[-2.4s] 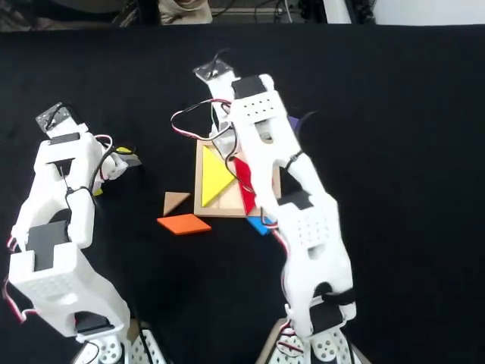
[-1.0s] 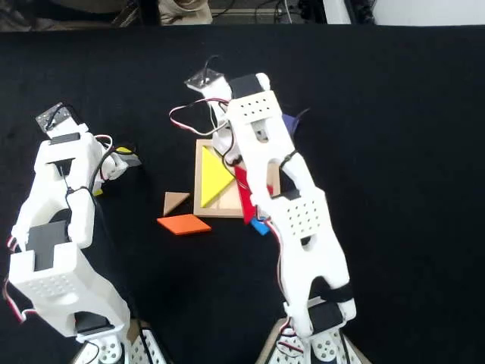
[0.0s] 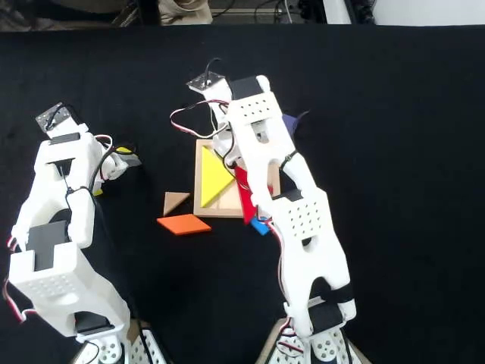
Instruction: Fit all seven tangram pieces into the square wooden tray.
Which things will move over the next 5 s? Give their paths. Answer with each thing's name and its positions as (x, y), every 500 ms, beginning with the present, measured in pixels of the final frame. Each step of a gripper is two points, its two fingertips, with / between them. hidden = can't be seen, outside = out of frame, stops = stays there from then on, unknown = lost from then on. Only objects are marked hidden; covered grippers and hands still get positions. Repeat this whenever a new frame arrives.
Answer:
square wooden tray: (237, 178) (237, 179) (236, 180) (236, 180) (236, 180) (236, 180) (231, 178) (223, 174) stops
large yellow triangle: (213, 177) (212, 178) (212, 179) (211, 180) (211, 180) (211, 180) (207, 181) (200, 182) stops
large red triangle: (251, 193) (251, 197) (251, 205) (251, 207) (251, 207) (251, 207) (249, 202) (245, 192) (242, 187) (235, 172) (232, 166)
right gripper: (238, 167)/(245, 165) (237, 170)/(244, 168) (240, 177)/(246, 175) (239, 156)/(246, 153) (264, 189)/(271, 186) (272, 209)/(279, 206) (266, 204)/(273, 202) (263, 193)/(270, 191) (258, 184)/(265, 182) (254, 178)/(261, 176) (253, 168)/(260, 166)

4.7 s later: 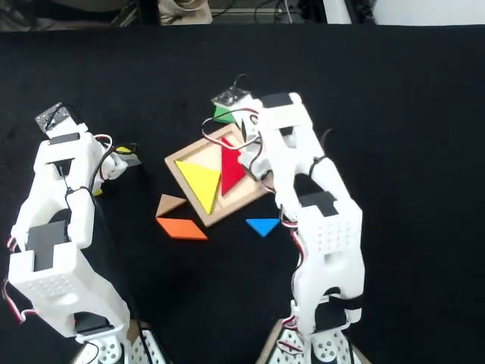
square wooden tray: (221, 174) (221, 174) (221, 174) (221, 175) (221, 177) (223, 180) (233, 191) (239, 197) stops
large yellow triangle: (201, 182) (201, 182) (201, 182) (201, 183) (202, 186) (204, 191) (213, 203) (219, 210) stops
large red triangle: (232, 166) (232, 166) (232, 166) (232, 169) (234, 175) (236, 183) (242, 195) (246, 204) (247, 206) (248, 207) (249, 209)
small blue triangle: (263, 225) (263, 225) (263, 225) (263, 225) hidden hidden hidden hidden (271, 231) stops
right gripper: (252, 175)/(259, 173) (247, 161)/(254, 159) (223, 150)/(230, 147) (218, 155)/(225, 152) (217, 159)/(223, 156) (215, 165)/(221, 161) (217, 179)/(221, 174) (224, 201)/(227, 195) (230, 217)/(233, 211) (226, 207)/(231, 201) (231, 197)/(235, 191)

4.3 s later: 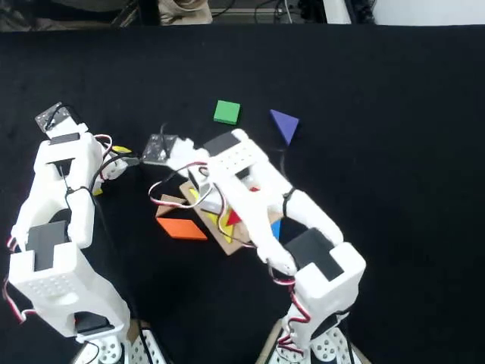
square wooden tray: (239, 197) (239, 197) (239, 197) (239, 197) (238, 198) (233, 191) (229, 184) stops
large yellow triangle: (219, 210) (219, 210) (219, 210) (219, 210) (218, 211) (212, 194) (207, 181) stops
large red triangle: (247, 206) (249, 209) (250, 211) (252, 213) (251, 215) (237, 209) (228, 204) stops
left gripper: (140, 163)/(121, 173) (140, 163)/(121, 173) (140, 163)/(121, 173) (140, 163)/(121, 173) (140, 163)/(121, 173) (140, 163)/(121, 173) (140, 163)/(121, 173) (137, 162)/(119, 173) (104, 173)/(84, 186) (79, 201)/(58, 217) (73, 222)/(52, 240)
right gripper: (224, 212)/(229, 206) (229, 201)/(233, 195) (233, 190)/(238, 184) (238, 180)/(242, 174) (233, 174)/(237, 168) (237, 161)/(242, 156) (241, 153)/(247, 148) (230, 159)/(236, 154) (203, 213)/(212, 195) (183, 247)/(191, 221) (174, 246)/(180, 221)

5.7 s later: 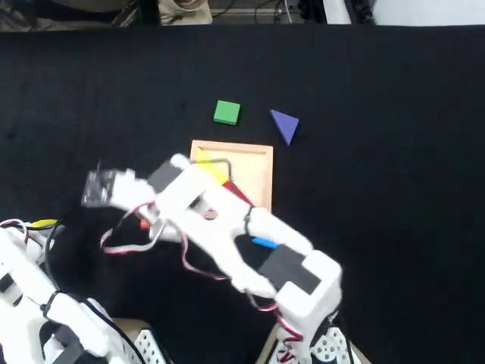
orange parallelogram: (161, 227) (201, 166) (241, 179) (250, 178) (254, 186) (255, 186) (255, 184) (255, 182) (257, 186) (256, 185) (257, 191)
left gripper: (63, 226)/(43, 246) (102, 194)/(79, 213) (188, 171)/(158, 185) (199, 174)/(167, 187) (199, 174)/(167, 187) (200, 174)/(168, 187) stops
right gripper: (164, 236)/(171, 218) (202, 177)/(216, 163) (235, 182)/(253, 173) (242, 182)/(260, 175) (242, 186)/(262, 179) (242, 183)/(261, 176) (243, 178)/(259, 172) (243, 173)/(257, 168) (245, 184)/(256, 180) (246, 176)/(256, 172) (248, 176)/(257, 172)

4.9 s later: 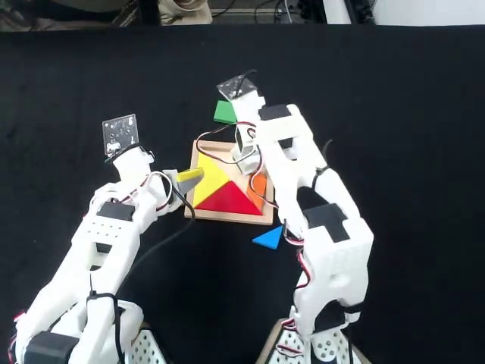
square wooden tray: (231, 182) (231, 182) (231, 182) (230, 185) (228, 192) stops
large yellow triangle: (208, 178) (208, 178) (208, 178) (207, 182) (204, 192) (204, 197) stops
large red triangle: (229, 201) (229, 201) (229, 201) (229, 204) (231, 210) (232, 215) stops
left gripper: (203, 174)/(171, 187) (203, 174)/(171, 187) (195, 172)/(163, 186) (181, 169)/(151, 184) (179, 168)/(149, 184) (178, 166)/(148, 184) (177, 161)/(148, 182) stops
right gripper: (248, 174)/(258, 171) (257, 171)/(267, 168) (269, 163)/(279, 160) (264, 170)/(273, 167) (257, 169)/(267, 166) (274, 153)/(286, 148) (285, 141)/(302, 131) (280, 137)/(300, 124) (277, 136)/(297, 123) (279, 136)/(296, 122) (277, 127)/(294, 113)

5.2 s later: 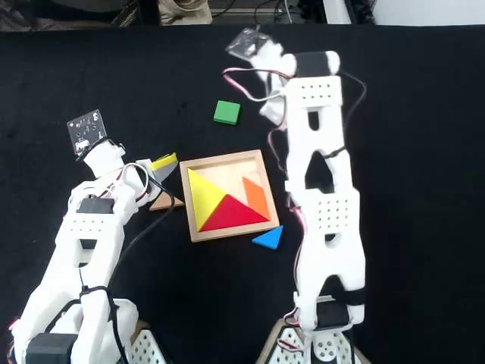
square wooden tray: (229, 196) (229, 196) (229, 196) (229, 196) (229, 196) (229, 196) (229, 196) (224, 197) (217, 200) (211, 203) (209, 204)
large yellow triangle: (204, 197) (204, 197) (204, 197) (204, 197) (204, 197) (204, 197) (204, 197) (199, 200) (192, 204) (186, 206) (184, 207)
large red triangle: (232, 215) (232, 215) (232, 215) (232, 215) (232, 215) (232, 215) (232, 215) (228, 217) (221, 220) (214, 224) (212, 224)
orange parallelogram: (256, 199) (256, 199) (256, 199) (256, 199) (256, 199) (256, 199) (256, 199) (252, 199) (245, 203) (239, 207) (236, 209)
small brown triangle: (165, 202) (165, 202) (165, 202) (165, 202) hidden hidden (165, 202) (162, 202) (159, 202) (156, 202) (155, 202)
purple triangle: hidden hidden hidden (283, 175) (283, 175) (283, 175) hidden (277, 187) (273, 194) (269, 205) (268, 209)
left gripper: (177, 160)/(148, 182) (177, 160)/(148, 182) (177, 160)/(148, 182) (192, 161)/(161, 180) (268, 168)/(225, 172) (313, 180)/(271, 170) (311, 184)/(270, 170) (297, 183)/(267, 170) (284, 185)/(263, 173) (277, 191)/(259, 178) (276, 193)/(257, 180)
right gripper: (277, 123)/(293, 110) (284, 143)/(301, 130) (291, 163)/(310, 150) (305, 182)/(324, 172) (346, 195)/(366, 199) (362, 187)/(380, 194) stops

